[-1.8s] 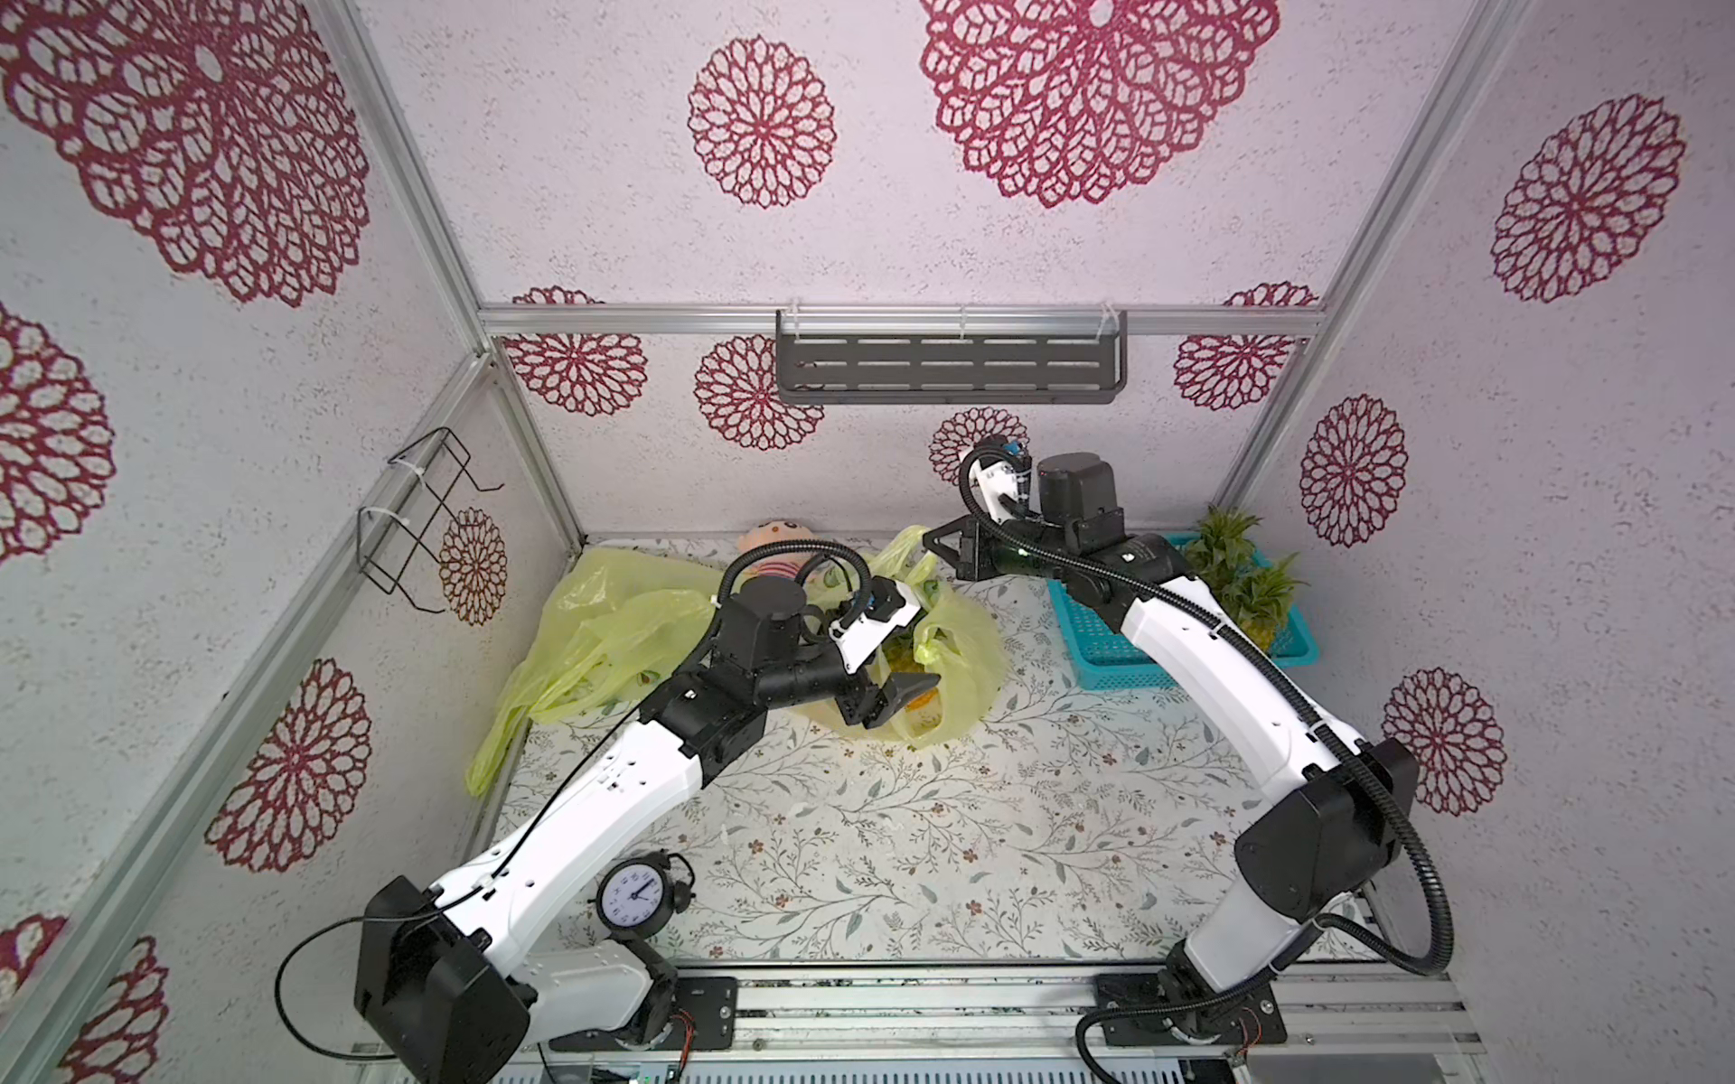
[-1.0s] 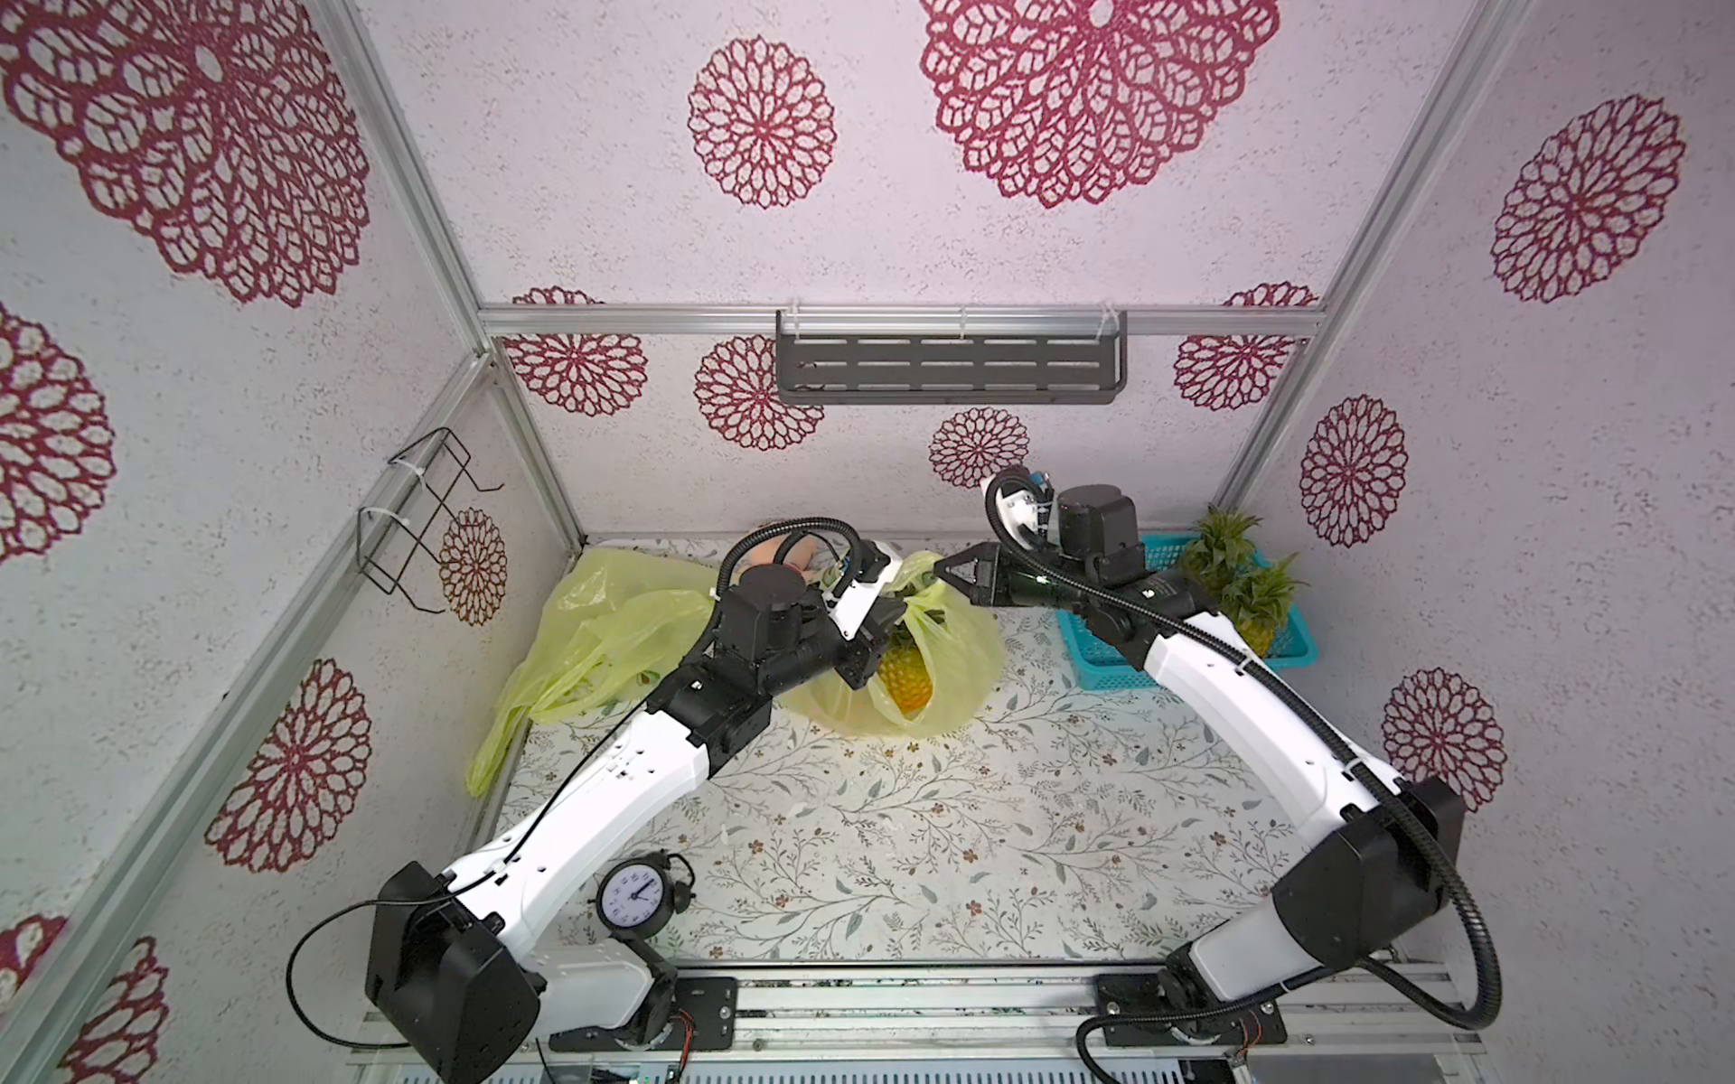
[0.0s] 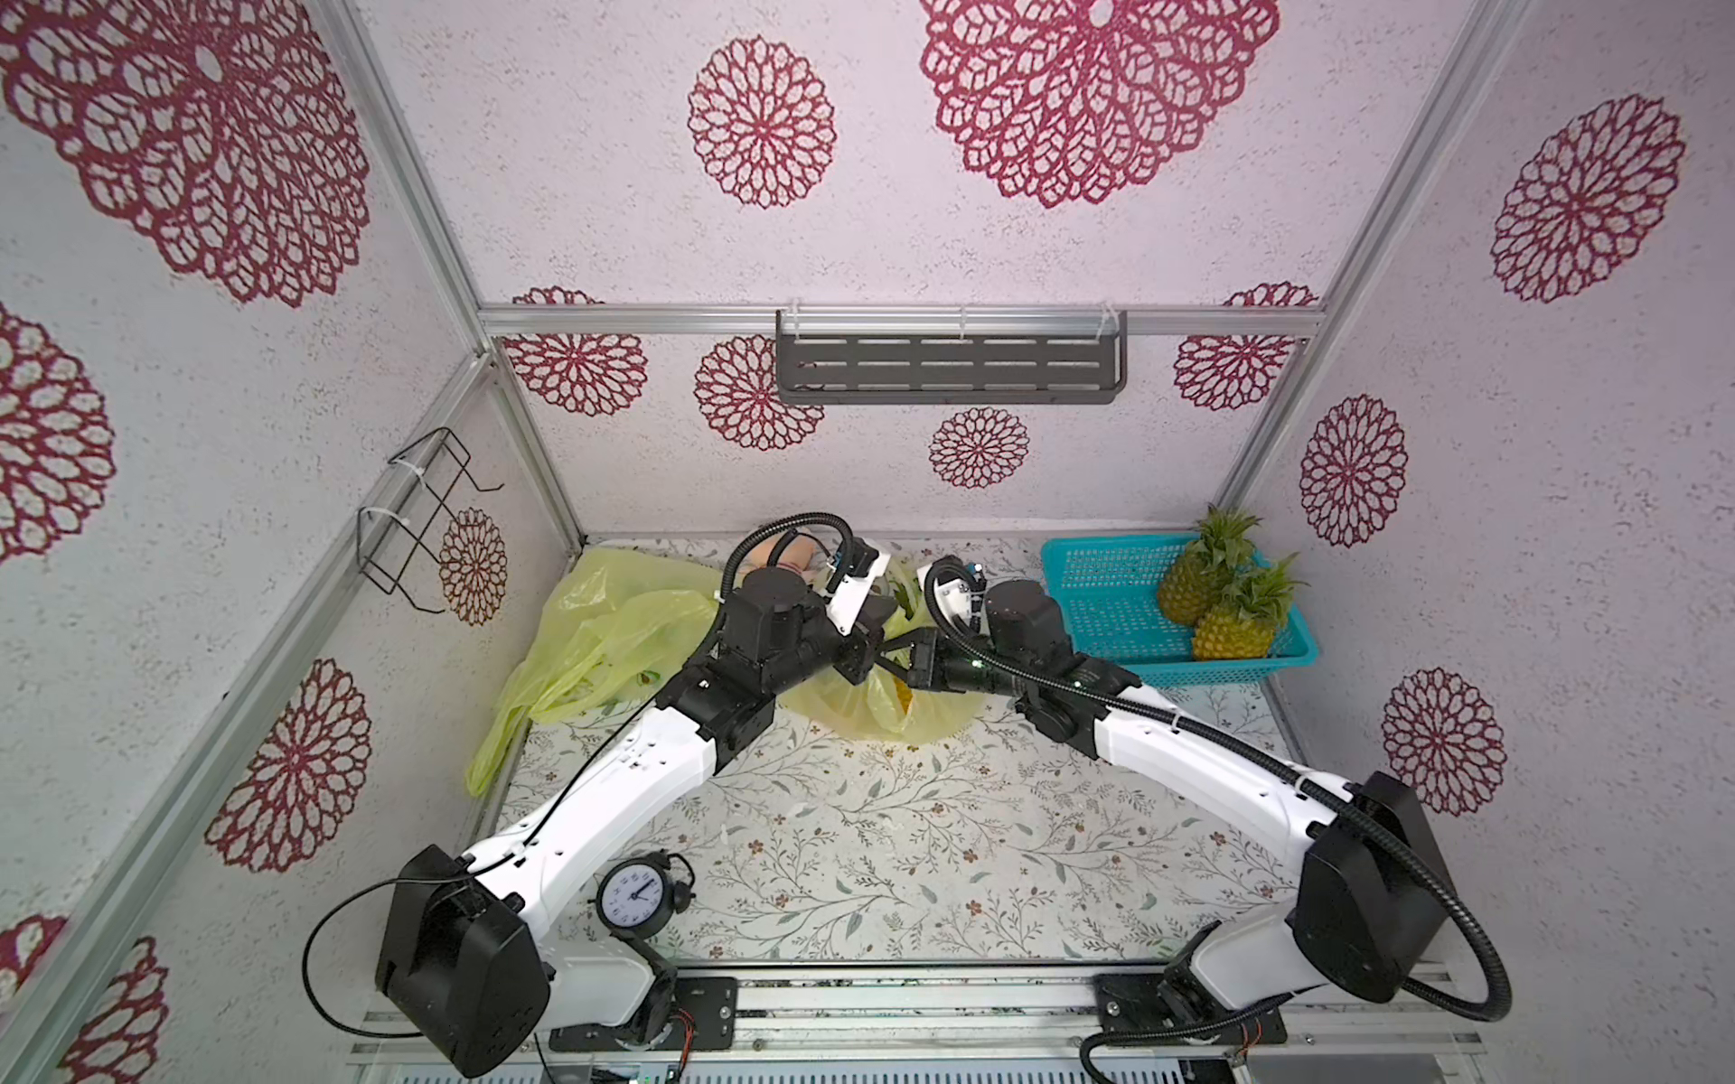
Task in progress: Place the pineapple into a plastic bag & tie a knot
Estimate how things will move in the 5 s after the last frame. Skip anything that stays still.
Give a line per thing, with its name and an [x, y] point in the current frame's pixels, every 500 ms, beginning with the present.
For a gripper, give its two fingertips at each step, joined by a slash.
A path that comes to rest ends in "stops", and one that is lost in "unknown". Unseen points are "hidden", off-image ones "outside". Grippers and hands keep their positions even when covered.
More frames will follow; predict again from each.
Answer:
robot's left gripper: [893, 604]/[894, 605] [887, 613]/[888, 614] [891, 611]/[893, 612] [875, 633]/[876, 634] [870, 631]/[871, 632] [865, 633]/[866, 634] [816, 582]/[857, 595] [837, 596]/[853, 598] [860, 612]/[873, 614] [834, 609]/[852, 613] [836, 571]/[848, 573]
robot's right gripper: [869, 655]/[870, 656] [895, 641]/[897, 641] [876, 649]/[878, 649] [878, 602]/[880, 602] [860, 619]/[861, 619] [877, 591]/[878, 591] [874, 595]/[875, 595] [873, 592]/[874, 592] [869, 578]/[870, 578] stops

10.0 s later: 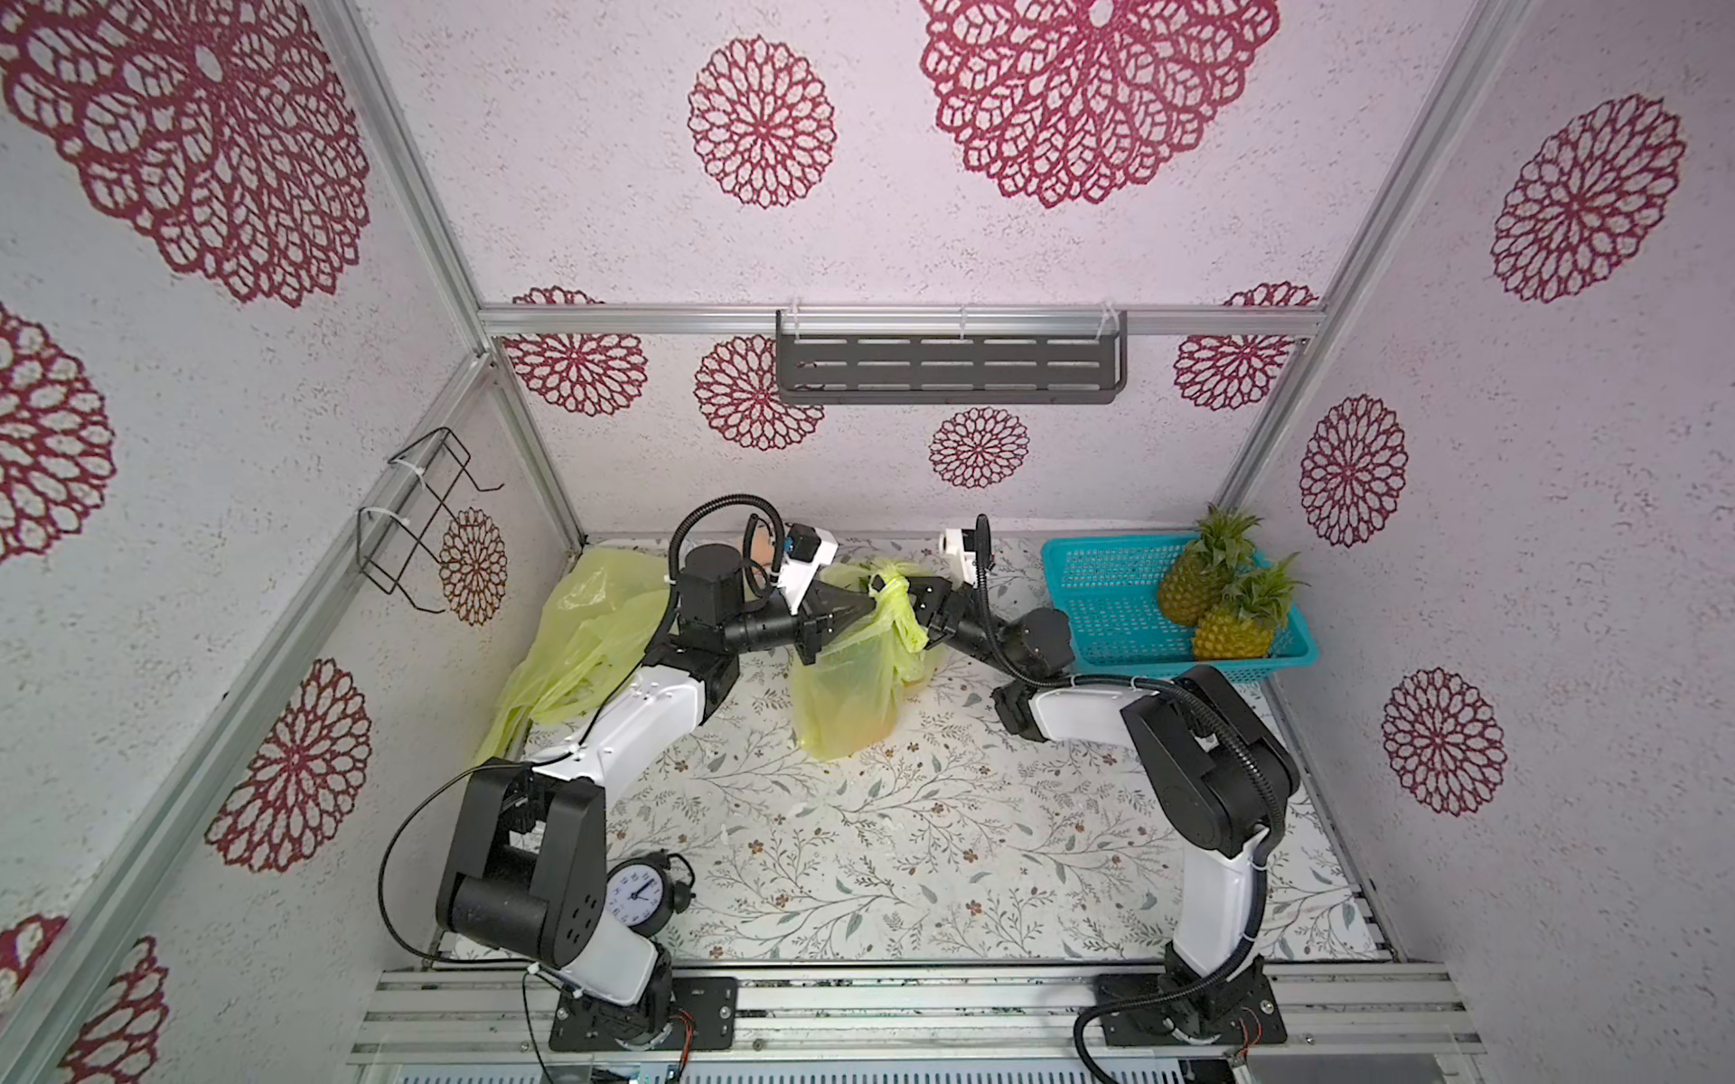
robot's left gripper: [872, 603]/[873, 604] [863, 588]/[874, 605] [871, 592]/[878, 605] [872, 596]/[873, 597] [862, 595]/[862, 595] [858, 578]/[870, 598] [865, 580]/[871, 590] [866, 585]/[869, 590] [851, 585]/[852, 585] stops
robot's right gripper: [874, 581]/[871, 585] [871, 585]/[871, 585] [871, 585]/[871, 586] [876, 581]/[873, 585] [874, 586]/[873, 586] [873, 587]/[873, 588] [874, 586]/[874, 587] [874, 586]/[874, 586] [885, 604]/[884, 606] [920, 607]/[929, 612] [880, 633]/[899, 632]

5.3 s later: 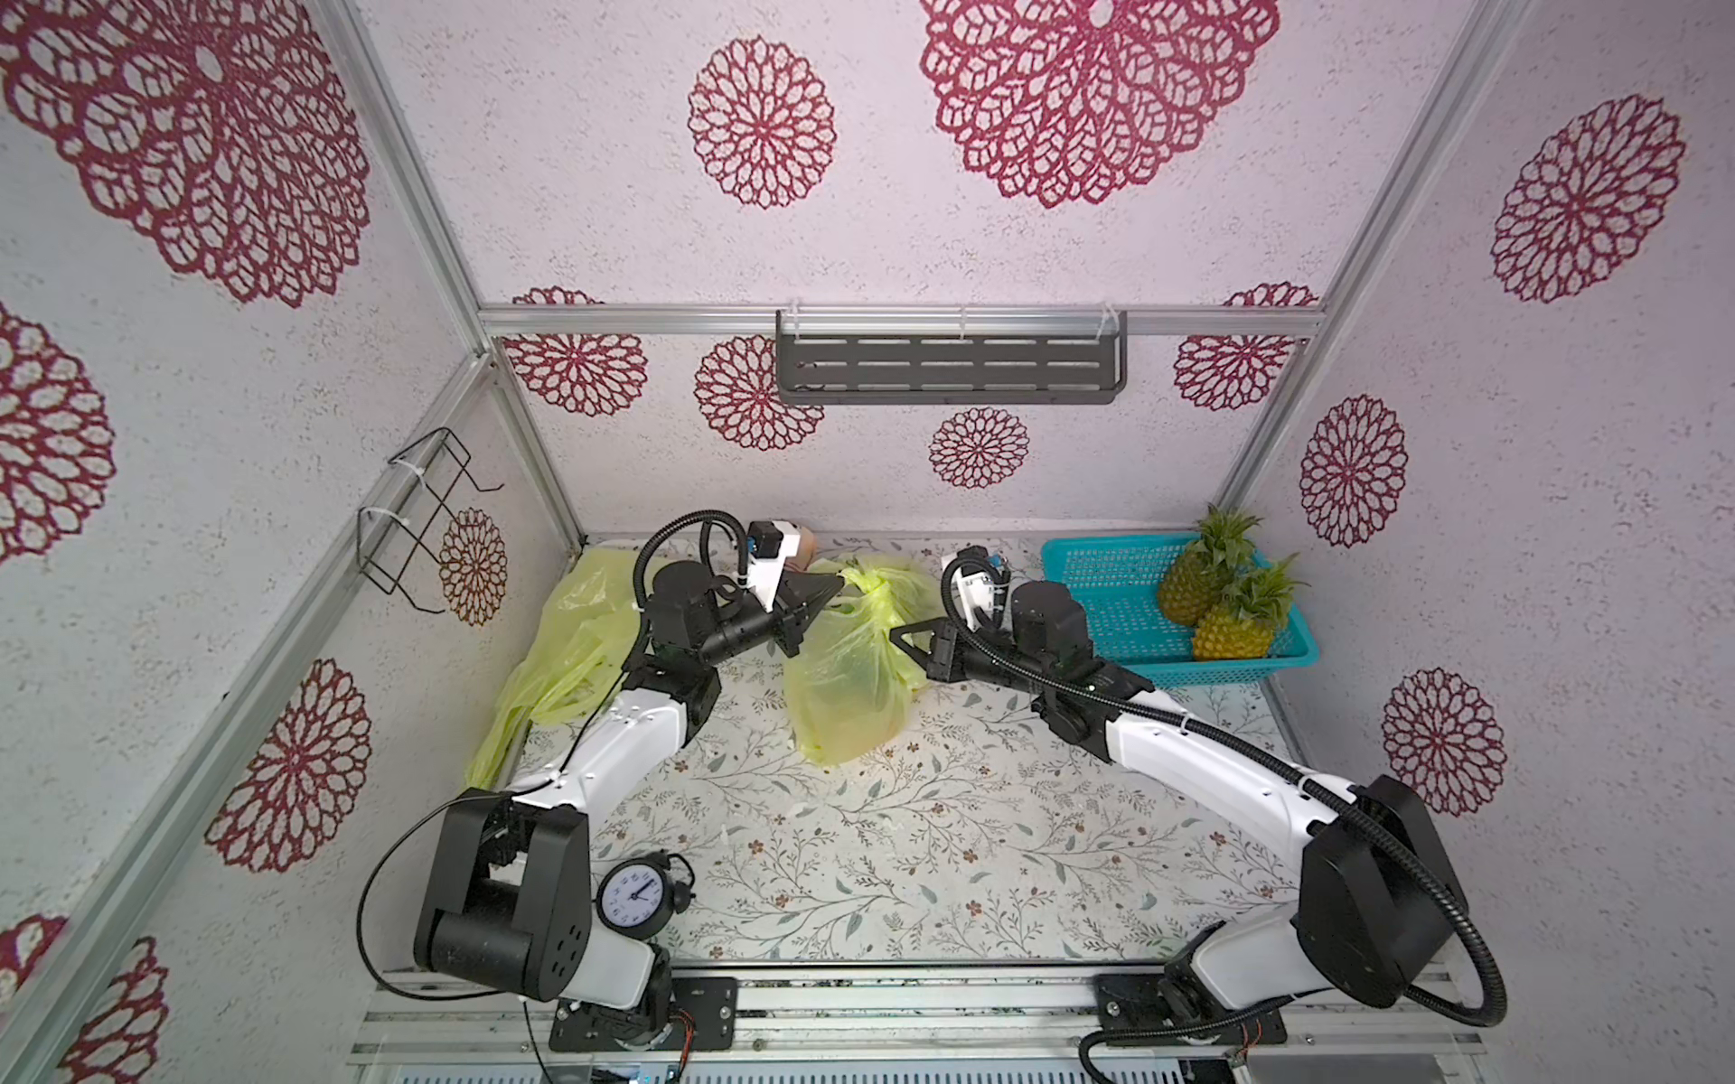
yellow-green plastic bag: [859, 659] [862, 653] [865, 645] [875, 667] [880, 673] [883, 669] [884, 667] [884, 667] [887, 639] [889, 595] [895, 574]
pineapple: [857, 672] [860, 670] [865, 667] [883, 685] [893, 688] [896, 684] [897, 683] [897, 683] [902, 655] [902, 611] [904, 589]
robot's left gripper: [839, 579]/[840, 580] [788, 608]/[789, 608] [775, 532]/[777, 533] [772, 592]/[773, 593] [759, 621]/[761, 621] [751, 624]/[775, 626] [767, 599]/[805, 597] [824, 594]/[824, 594] [792, 527]/[793, 527] [812, 488]/[812, 488] [815, 466]/[816, 466]
robot's right gripper: [891, 635]/[893, 635] [939, 650]/[941, 650] [948, 575]/[950, 575] [959, 619]/[960, 619] [986, 637]/[988, 638] [976, 638]/[978, 639] [972, 642]/[973, 643] [971, 638]/[973, 639] [975, 571]/[976, 572] [980, 542]/[982, 543] [980, 522]/[982, 522]

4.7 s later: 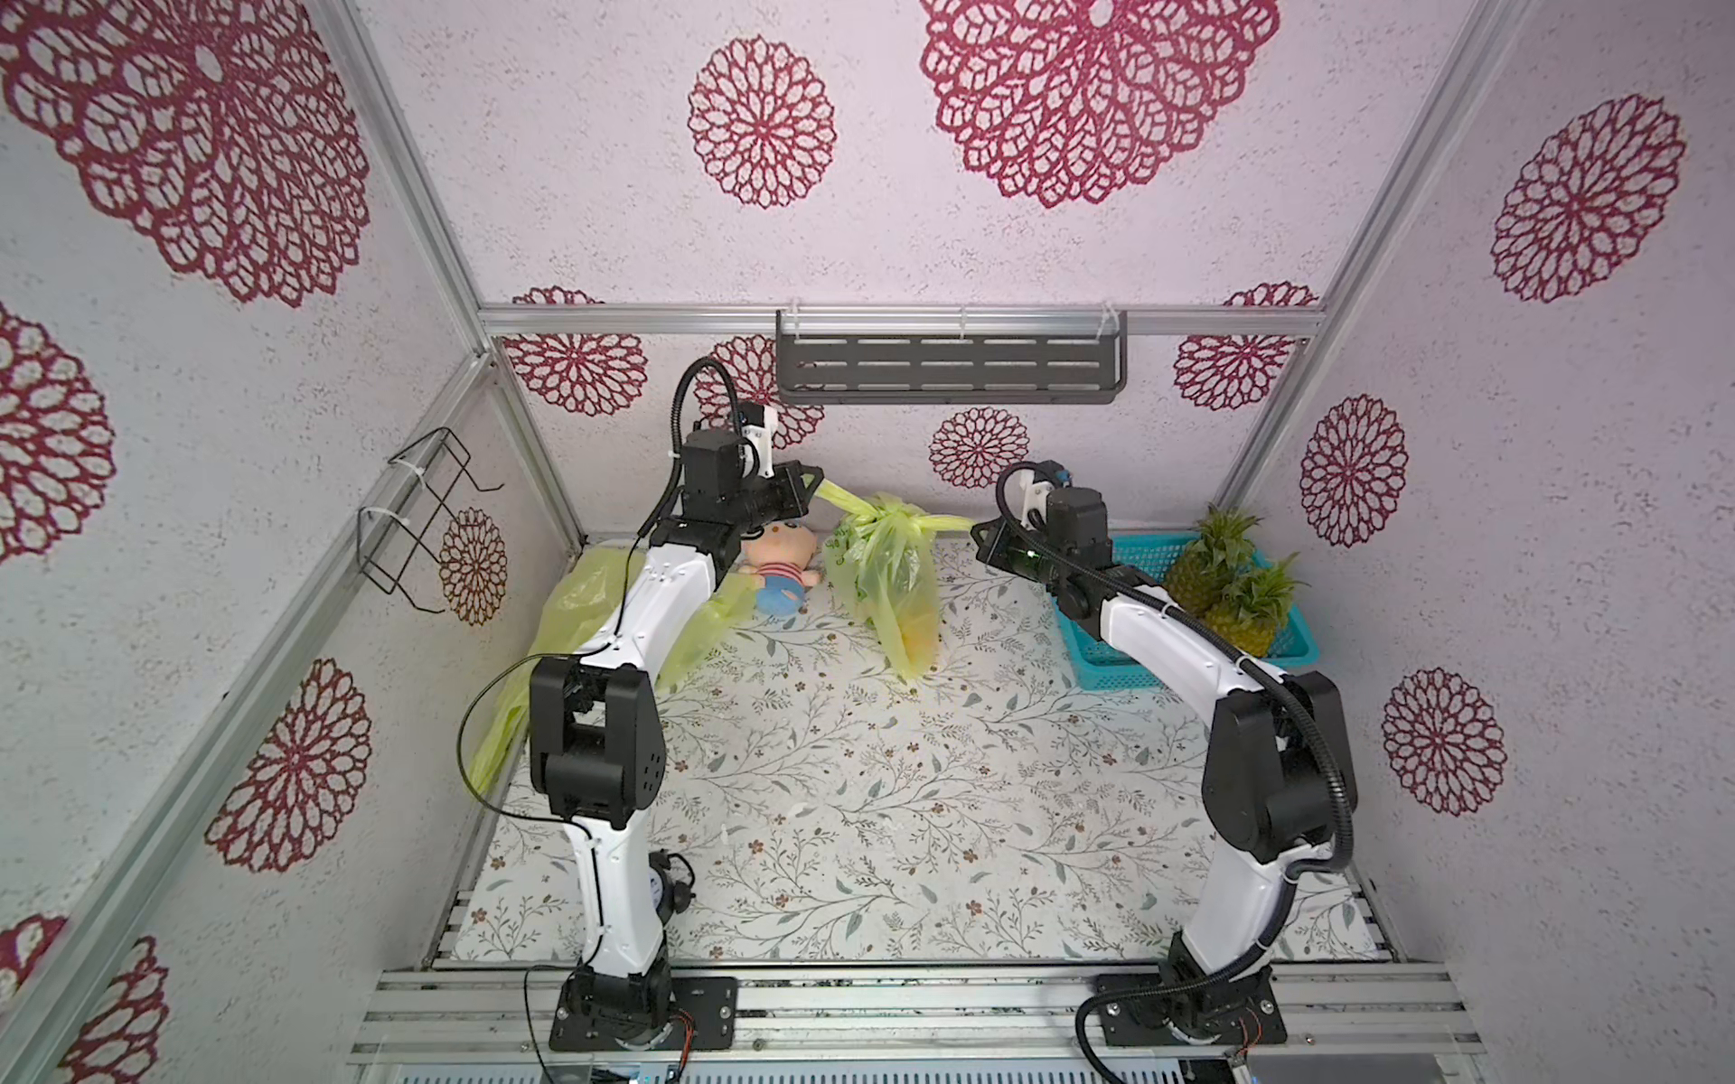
yellow-green plastic bag: [889, 577] [899, 572] [900, 572] [907, 569] [907, 568] [904, 562] [900, 546] stops
pineapple: [900, 593] [907, 586] [908, 585] [913, 583] [914, 580] [911, 572] [905, 556] stops
empty yellow-green plastic bag: [607, 642] [607, 642] [607, 642] [607, 642] [607, 642] [607, 642] [607, 642] [607, 642] [616, 648] [662, 676] [708, 704]
robot's left gripper: [814, 471]/[815, 471] [814, 502]/[815, 502] [814, 522]/[815, 522] [773, 524]/[799, 514] [696, 552]/[752, 531] [646, 634]/[704, 603] [616, 696]/[675, 657] [576, 659]/[648, 641] [586, 691]/[646, 697] [657, 671]/[658, 671] [805, 657]/[838, 653]
robot's right gripper: [977, 528]/[979, 528] [989, 547]/[991, 547] [993, 547]/[994, 548] [993, 550]/[1022, 560] [944, 600]/[986, 602] [906, 630]/[938, 636] [895, 599]/[927, 604] [910, 615]/[949, 621] [921, 641]/[963, 649] [925, 643]/[966, 651] [954, 635]/[998, 644]

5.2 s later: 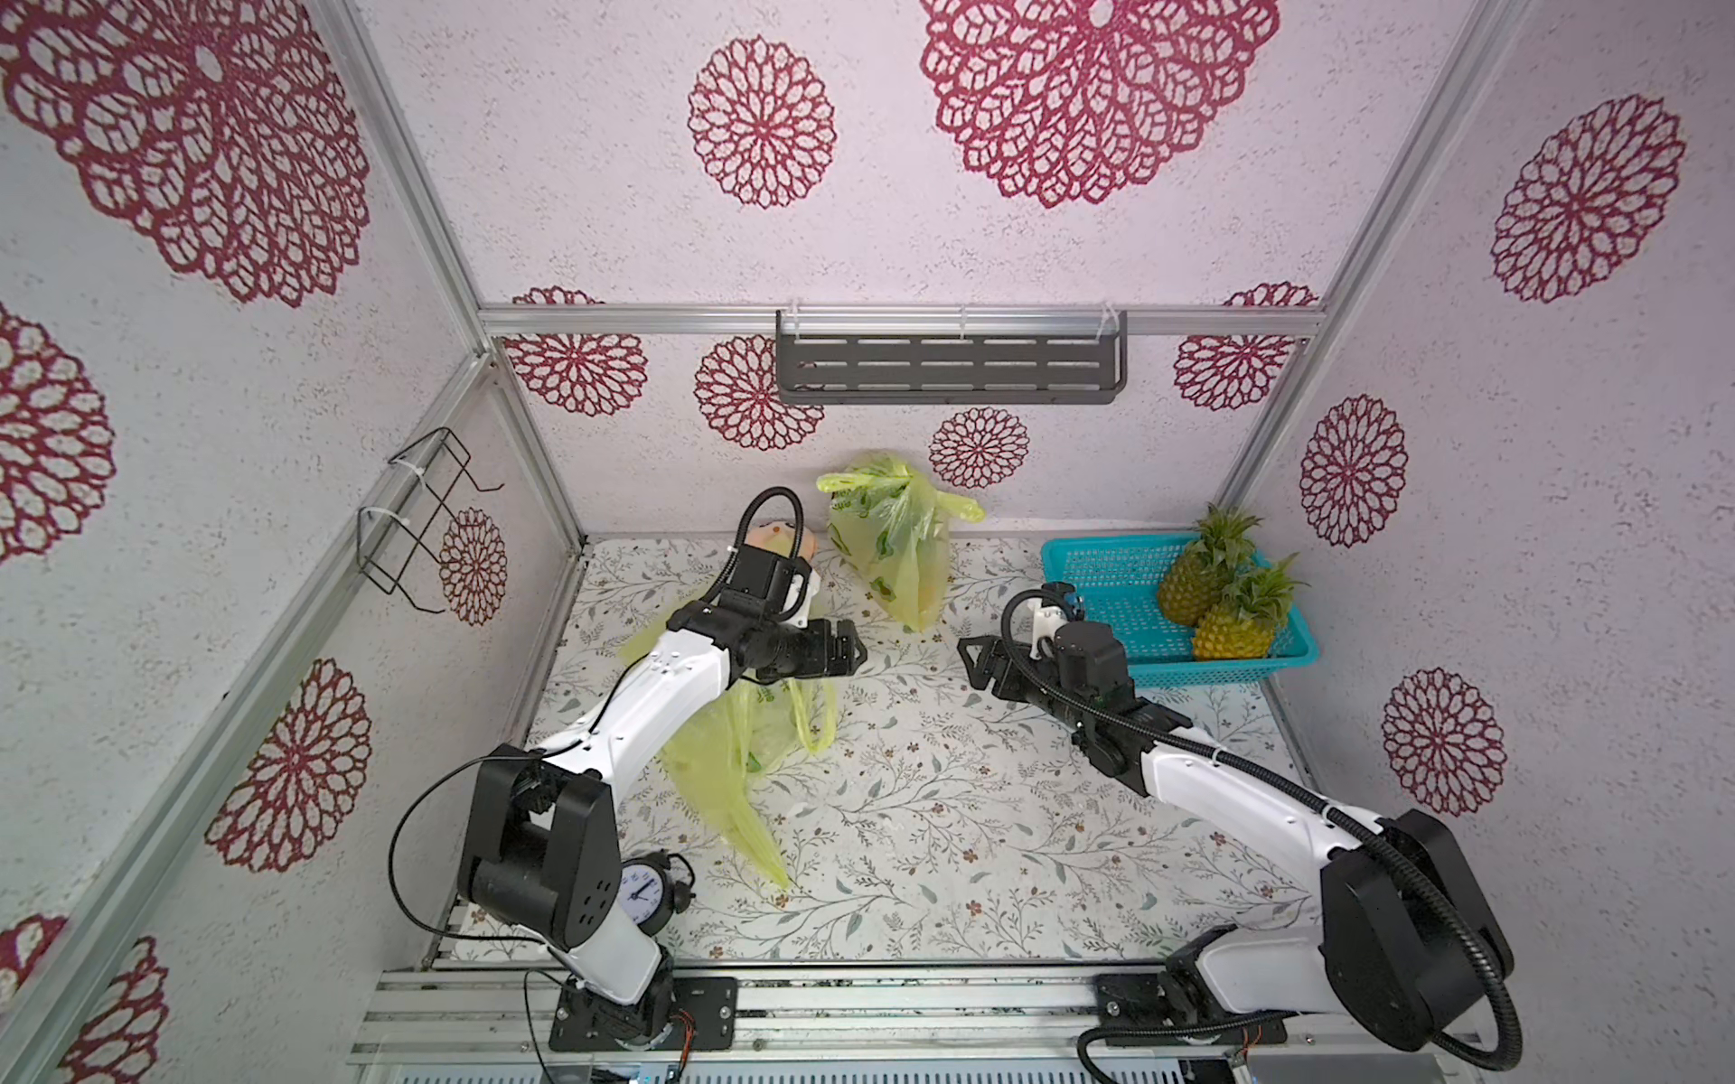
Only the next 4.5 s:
empty yellow-green plastic bag: [727, 715] [734, 706] [742, 698] [761, 694] [801, 693] [809, 691] [814, 693] [807, 716] [800, 740] [813, 730]
robot's left gripper: [807, 663]/[865, 656] [739, 627]/[801, 622] [672, 664]/[741, 647] [716, 718]/[777, 707] [759, 684]/[809, 684] [790, 696]/[830, 694] [801, 697]/[802, 697] [802, 702]/[803, 702] [826, 704]/[827, 704] [842, 678]/[843, 678]
robot's right gripper: [959, 646]/[1005, 654] [854, 721]/[901, 711] [812, 731]/[848, 724] [844, 688]/[846, 688] [869, 645]/[870, 646] [877, 637]/[878, 638] [930, 618]/[931, 619] [923, 603]/[924, 605] [966, 592]/[995, 609] [1180, 563]/[1245, 593]

